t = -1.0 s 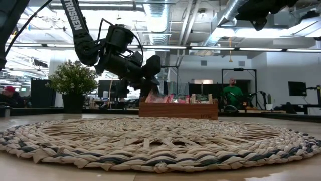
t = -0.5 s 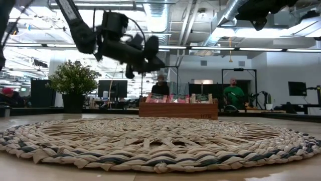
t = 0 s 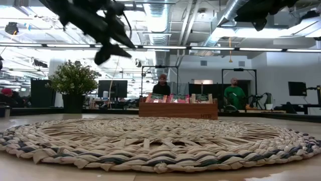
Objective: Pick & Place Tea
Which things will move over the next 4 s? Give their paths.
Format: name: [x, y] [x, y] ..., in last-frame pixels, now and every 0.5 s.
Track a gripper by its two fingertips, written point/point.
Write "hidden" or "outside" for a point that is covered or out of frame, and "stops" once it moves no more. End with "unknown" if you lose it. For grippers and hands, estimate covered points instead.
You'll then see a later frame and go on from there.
robot's left gripper: [133, 58]/[137, 51] outside [71, 6]/outside [79, 21]/[72, 11] [86, 44]/[83, 36] [87, 49]/[86, 43] stops
robot's right gripper: [236, 14]/[235, 19] [241, 16]/[240, 22] outside/[251, 6] [263, 15]/[258, 22] [258, 43]/[254, 49] [255, 42]/[251, 47] stops

